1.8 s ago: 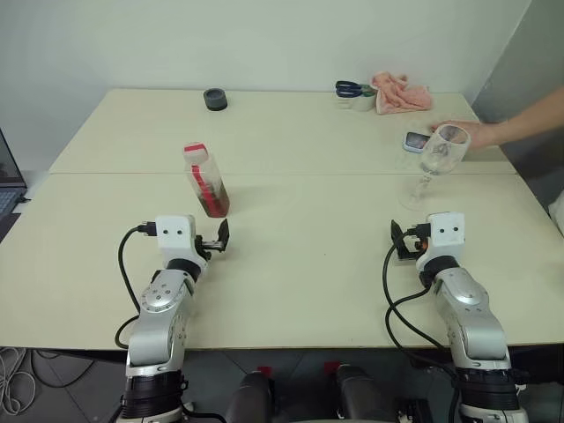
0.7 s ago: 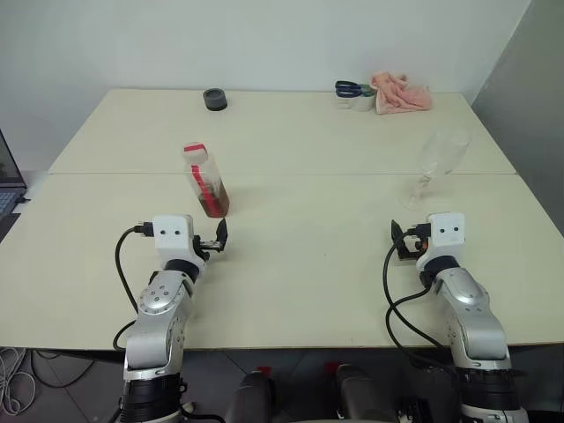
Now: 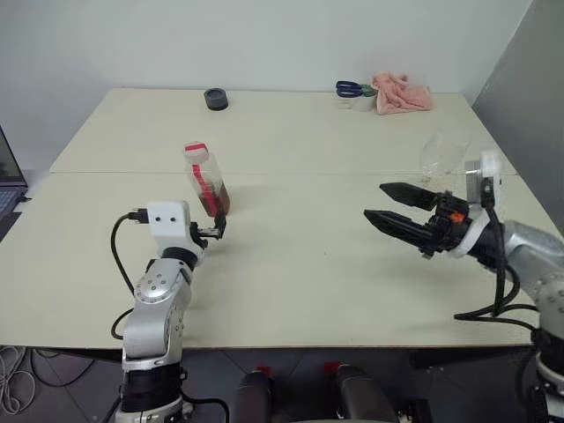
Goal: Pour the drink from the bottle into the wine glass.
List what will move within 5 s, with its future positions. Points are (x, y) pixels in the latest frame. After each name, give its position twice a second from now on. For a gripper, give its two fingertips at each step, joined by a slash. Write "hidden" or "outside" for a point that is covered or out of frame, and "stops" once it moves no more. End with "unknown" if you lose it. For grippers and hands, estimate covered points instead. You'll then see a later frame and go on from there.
clear bottle of amber drink: (207, 181) (207, 181) (207, 181) (207, 180) (208, 180) (209, 180) (208, 179) (208, 179) (208, 179) (208, 179) (222, 179)
white bottle cap with red stripe: (196, 152) (196, 152) (196, 152) (196, 151) (198, 151) (199, 151) (198, 150) (196, 150) (197, 150) (197, 150) (214, 149)
left gripper: (173, 208)/(220, 207) (177, 192)/(224, 192) (181, 176)/(228, 176) (182, 167)/(227, 167) (186, 165)/(222, 164) (189, 163)/(221, 163) (184, 158)/(226, 157) (180, 156)/(228, 155) (183, 158)/(221, 157) (186, 159)/(218, 158) (202, 157)/(234, 159)
right gripper: (363, 211)/(379, 185) (359, 206)/(377, 180) (356, 200)/(376, 176) (355, 197)/(376, 174) (357, 197)/(379, 175) (358, 197)/(381, 175) (358, 195)/(382, 173) (359, 194)/(382, 172) (359, 194)/(382, 172) (359, 193)/(383, 171) (353, 191)/(380, 167)

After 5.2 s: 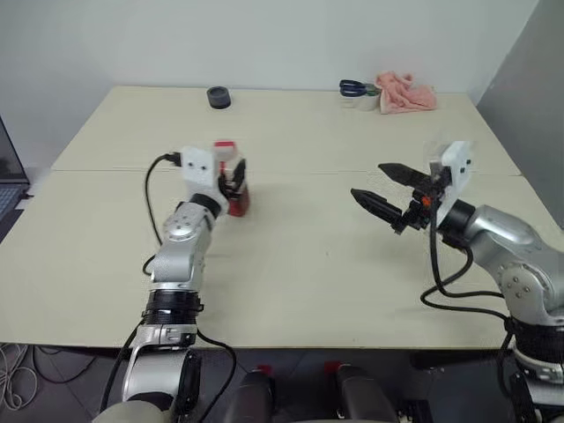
clear bottle of amber drink: (232, 179) (300, 175) (308, 177) (312, 178) (311, 182) (299, 192) (301, 186) (308, 181) (315, 176) (321, 183) (331, 194)
white bottle cap with red stripe: (225, 149) (301, 145) (310, 146) (313, 146) (310, 148) (301, 159) (302, 153) (309, 147) (316, 141) (328, 144) (338, 157)
left gripper: (213, 156)/(244, 159) (290, 151)/(320, 164) (299, 153)/(327, 169) (304, 154)/(331, 171) (307, 156)/(331, 174) (305, 166)/(323, 188) (307, 160)/(325, 183) (312, 156)/(331, 179) (318, 152)/(337, 174) (330, 154)/(351, 179) (340, 167)/(360, 191)
right gripper: (350, 189)/(378, 165) (318, 158)/(349, 138) (301, 151)/(333, 135) (295, 147)/(322, 132) (306, 147)/(321, 130) (340, 157)/(350, 130) (335, 164)/(352, 137) (316, 156)/(336, 133) (297, 147)/(321, 129) (315, 156)/(323, 128) (314, 189)/(307, 147)

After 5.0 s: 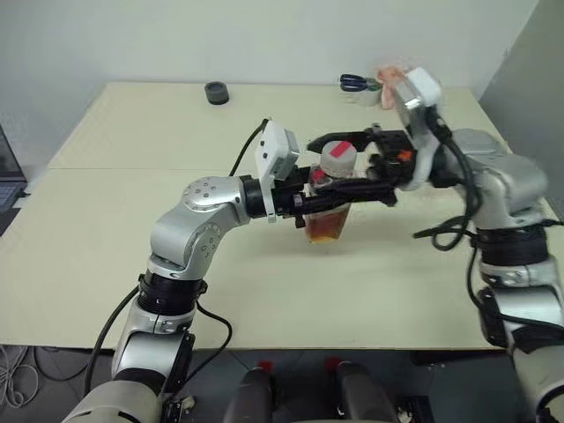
white bottle cap with red stripe: (338, 157) (337, 153) (339, 149) (339, 147) (334, 144) (331, 148) (337, 160) (337, 157) stops
left gripper: (340, 167)/(360, 191) (338, 165)/(358, 189) (341, 161)/(360, 185) (340, 159)/(360, 182) (337, 156)/(358, 180) (336, 159)/(357, 183) (340, 168)/(360, 193) (340, 165)/(361, 190) stops
right gripper: (314, 189)/(307, 147) (317, 165)/(349, 133) (309, 154)/(341, 127) (309, 144)/(337, 124) (313, 142)/(325, 123) (318, 159)/(322, 129) (324, 175)/(341, 134) (316, 151)/(349, 113) (323, 149)/(356, 113) (323, 163)/(354, 128) (327, 171)/(358, 136)

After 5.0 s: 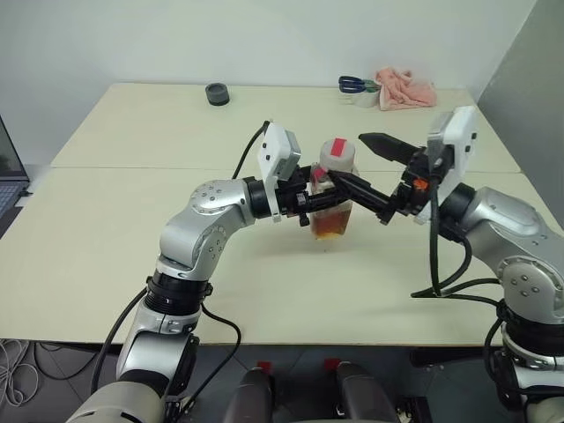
right gripper: (327, 171)/(358, 136) (340, 163)/(371, 128) (324, 162)/(354, 125) (331, 163)/(362, 127) (348, 162)/(381, 128) (352, 160)/(385, 128) (352, 157)/(386, 125) (352, 153)/(385, 123) (348, 150)/(382, 120) (344, 141)/(375, 112) (351, 151)/(383, 120)

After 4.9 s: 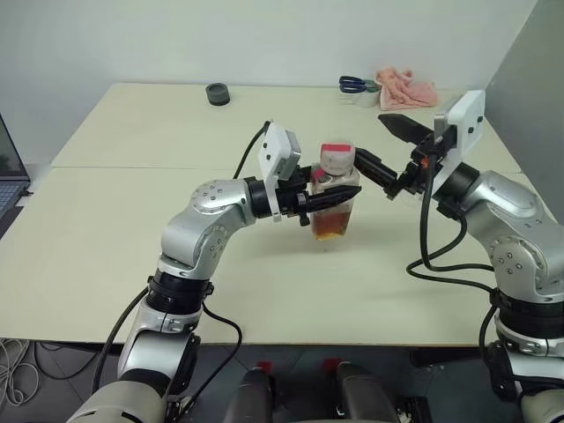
white bottle cap with red stripe: (337, 156) (338, 156) (339, 155) (338, 155) (337, 154) (325, 155) (330, 150) (354, 118) (390, 201) (399, 226) (399, 228)
left gripper: (341, 163)/(362, 188) (342, 163)/(363, 188) (343, 164)/(363, 189) (342, 163)/(362, 188) (341, 163)/(362, 188) (329, 163)/(352, 187) (336, 162)/(358, 186) (344, 168)/(365, 193) (344, 169)/(365, 193) (352, 167)/(372, 192) (350, 167)/(370, 191)
right gripper: (346, 146)/(378, 115) (372, 167)/(402, 140) (337, 172)/(354, 137) (323, 170)/(341, 135) (327, 159)/(338, 137) (318, 163)/(321, 136) (323, 159)/(324, 130) (348, 124)/(354, 104) (380, 204)/(396, 193) (388, 226)/(410, 219) (375, 219)/(405, 202)

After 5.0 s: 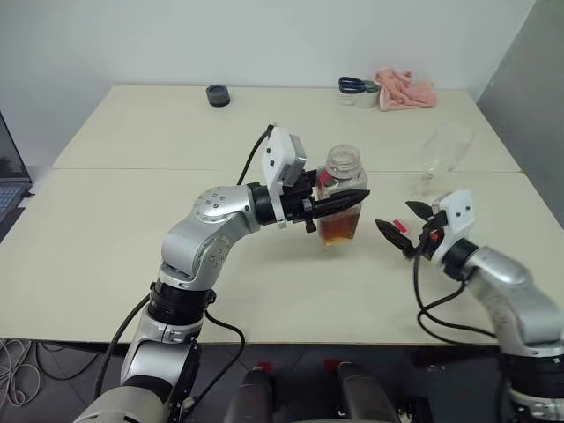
clear bottle of amber drink: (341, 195) (285, 173) (211, 172) (194, 172) (191, 173) (189, 174) (187, 175) (186, 175) (181, 178) stops
white bottle cap with red stripe: (399, 228) (400, 228) (403, 229) (404, 229) (400, 228) (398, 228) (396, 228) (395, 228) (390, 226) stops
clear wine glass: (435, 166) (435, 166) (435, 166) (435, 166) (435, 166) (435, 166) (435, 166) (435, 166) (429, 157) (309, 180) (290, 180)
left gripper: (350, 167)/(370, 191) (279, 146)/(307, 160) (190, 151)/(222, 152) (170, 152)/(204, 151) (164, 192)/(207, 190) (198, 199)/(238, 208) (242, 196)/(274, 220) (281, 194)/(306, 230) (277, 201)/(303, 235) (194, 252)/(235, 265) (174, 259)/(218, 268)
right gripper: (375, 219)/(405, 202) (372, 172)/(385, 137) (329, 179)/(345, 143) (322, 182)/(338, 146) (337, 209)/(354, 177) (360, 204)/(384, 182) (385, 190)/(416, 177) (402, 175)/(437, 171) (412, 174)/(420, 173) (298, 200)/(306, 195) (281, 200)/(289, 195)

